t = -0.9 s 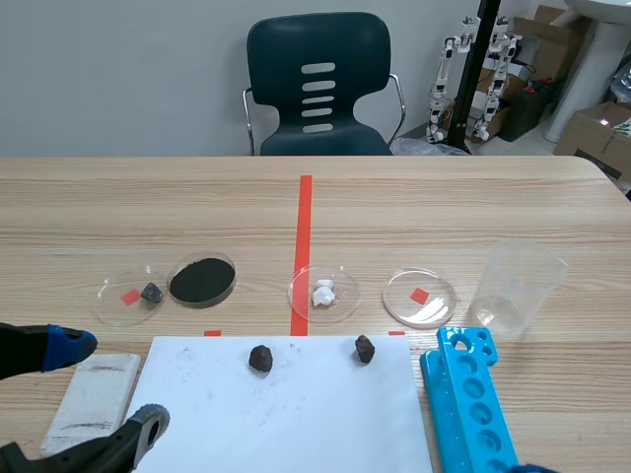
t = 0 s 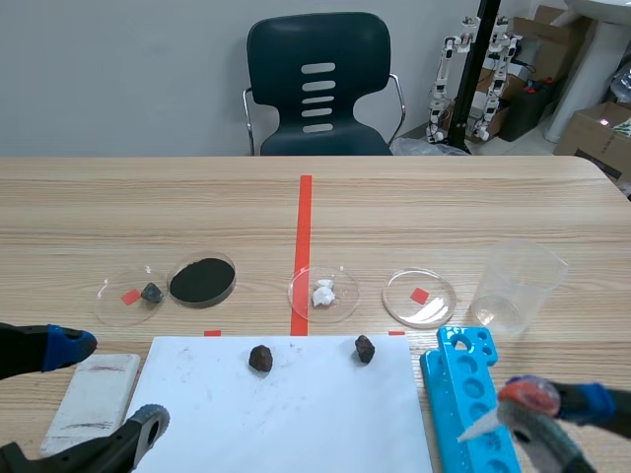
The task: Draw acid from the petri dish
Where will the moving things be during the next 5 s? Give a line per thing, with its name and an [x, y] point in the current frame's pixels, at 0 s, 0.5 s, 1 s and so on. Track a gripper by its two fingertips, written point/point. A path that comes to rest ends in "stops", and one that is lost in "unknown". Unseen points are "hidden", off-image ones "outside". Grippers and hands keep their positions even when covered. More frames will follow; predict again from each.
clear plastic dropper with red band: [511, 409] [478, 342] [445, 274] [412, 207] [424, 224] [432, 240] [429, 248] stops
robot's right gripper: [527, 412]/[531, 403] [484, 227]/[488, 222] [443, 143]/[447, 140] [421, 179]/[425, 177] [422, 207]/[425, 205] [441, 214]/[445, 212] [431, 212]/[435, 210] [435, 228]/[438, 227] stops

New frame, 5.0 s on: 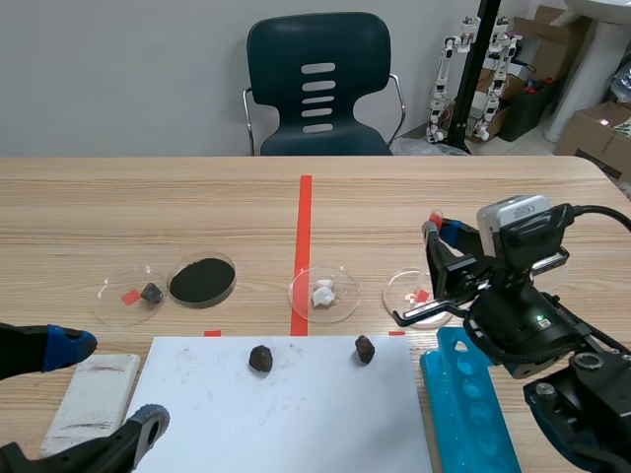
clear plastic dropper with red band: [426, 251] [426, 251] [426, 251] [426, 250] [428, 242] [444, 226] [476, 214] [483, 262] [489, 310] stops
robot's right gripper: [433, 226]/[440, 224] [433, 226]/[439, 224] [433, 226]/[439, 224] [433, 226]/[439, 224] [433, 226]/[439, 224] [434, 193]/[441, 190] [483, 186]/[493, 181] [497, 269]/[507, 260] [503, 283]/[513, 274] stops

